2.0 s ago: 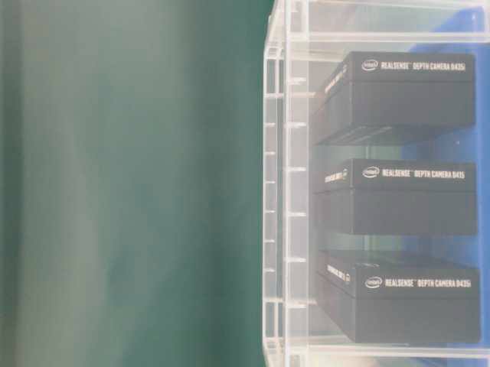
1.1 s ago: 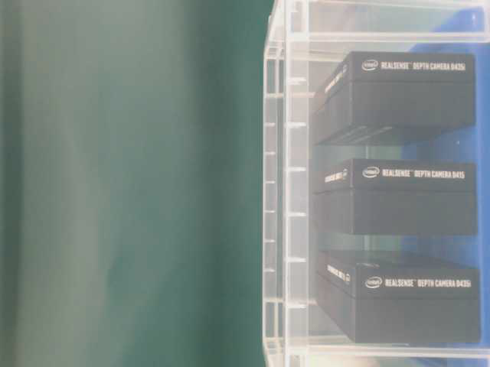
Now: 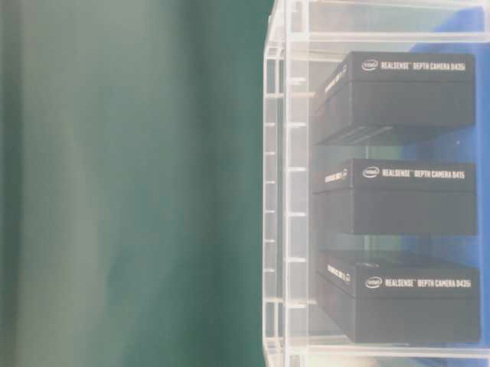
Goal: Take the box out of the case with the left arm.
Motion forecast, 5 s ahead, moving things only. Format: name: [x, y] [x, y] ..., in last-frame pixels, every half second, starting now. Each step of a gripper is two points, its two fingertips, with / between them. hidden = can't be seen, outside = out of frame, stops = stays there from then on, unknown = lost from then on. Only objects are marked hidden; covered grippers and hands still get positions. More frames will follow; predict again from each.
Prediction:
robot's left gripper: outside outside outside outside outside outside outside outside outside outside [177, 351]/[172, 271]

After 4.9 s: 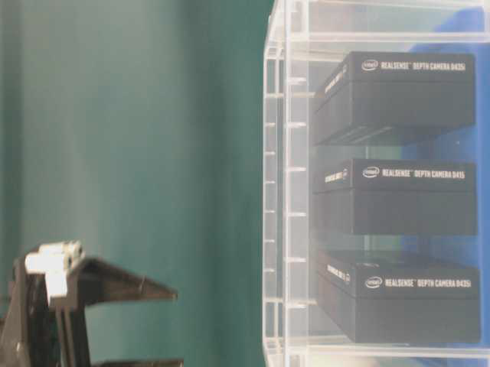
robot's left gripper: [175, 365]/[170, 287] [195, 259]/[186, 179] [210, 222]/[200, 140] [212, 222]/[202, 140] [212, 222]/[202, 140] [218, 224]/[209, 142] [253, 226]/[246, 145] [295, 234]/[290, 155] [316, 246]/[313, 169] [326, 232]/[320, 156] [340, 235]/[336, 159]

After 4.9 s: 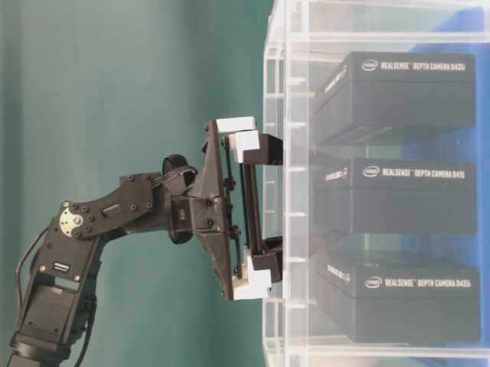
black RealSense D415 box: [395, 196] [395, 198] [395, 197] [341, 191] [267, 192] [196, 198] [172, 199] [173, 199] [173, 198] [155, 183] [103, 178]
robot's left gripper: [337, 235]/[333, 159] [343, 231]/[340, 162] [345, 227]/[341, 164] [296, 230]/[292, 166] [182, 225]/[172, 161] [145, 237]/[134, 173] [145, 237]/[134, 173] [145, 237]/[134, 173] [145, 237]/[134, 173] [129, 228]/[114, 150] [80, 262]/[57, 141]

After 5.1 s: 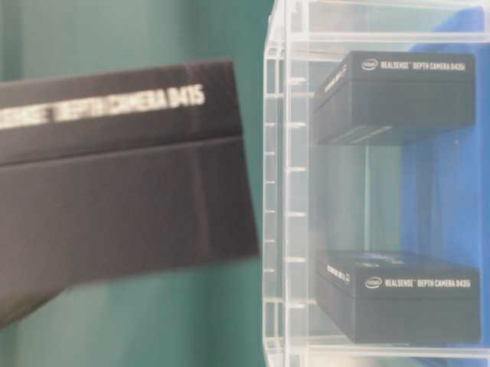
black RealSense D415 box: [96, 178] [127, 200] [313, 247] [433, 277] [462, 277] [473, 274] [472, 264] [471, 256] stops
robot's left gripper: [69, 275]/[44, 145] [76, 293]/[52, 155] [196, 302]/[178, 165] [356, 319]/[345, 191] [462, 318]/[448, 200] outside outside/[488, 188] [413, 319]/[396, 169] [286, 290]/[268, 149] [262, 357]/[245, 220] outside

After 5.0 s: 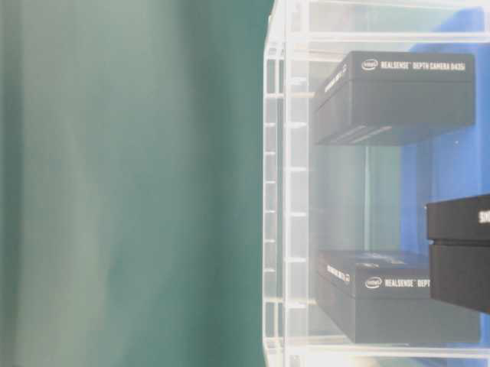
robot's left gripper: outside outside outside outside outside outside outside/[201, 296] [228, 313]/[216, 233] [230, 313]/[219, 233] [230, 318]/[220, 238] [230, 322]/[222, 242]

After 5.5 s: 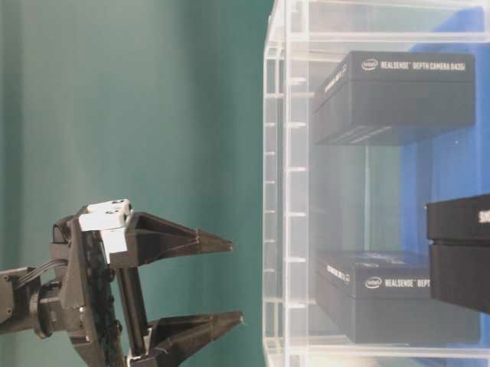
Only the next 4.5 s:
black RealSense D435i box: [397, 295] [397, 295] [397, 295] [397, 290] [397, 290] [397, 291] [363, 294] [273, 298] [184, 302] [127, 304]
robot's left gripper: [234, 319]/[224, 238] [266, 320]/[260, 240] [312, 327]/[305, 246] [341, 323]/[338, 242] [341, 322]/[338, 243] [342, 315]/[340, 252] [341, 318]/[338, 254] [251, 325]/[242, 260] [118, 330]/[101, 266] [106, 329]/[88, 265]

